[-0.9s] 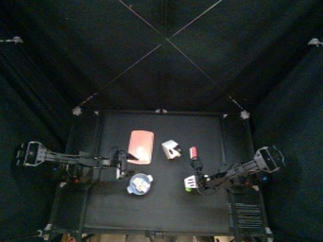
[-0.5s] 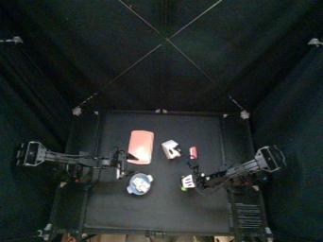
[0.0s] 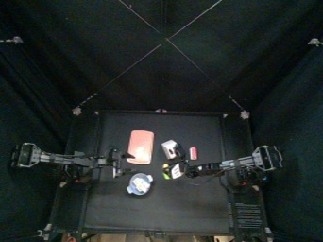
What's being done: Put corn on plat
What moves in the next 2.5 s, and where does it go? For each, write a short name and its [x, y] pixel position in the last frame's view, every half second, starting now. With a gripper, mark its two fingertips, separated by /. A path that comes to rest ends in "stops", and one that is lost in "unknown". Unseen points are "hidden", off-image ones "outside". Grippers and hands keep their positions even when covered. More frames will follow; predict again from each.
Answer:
yellow toy corn with green husk: [167, 171] [150, 160] [145, 154] [142, 150] stops
robot's right gripper: [163, 171]/[169, 167] [147, 159]/[152, 155] [137, 150]/[143, 146] [137, 148]/[142, 145] [137, 147]/[144, 143] [136, 146]/[144, 142]

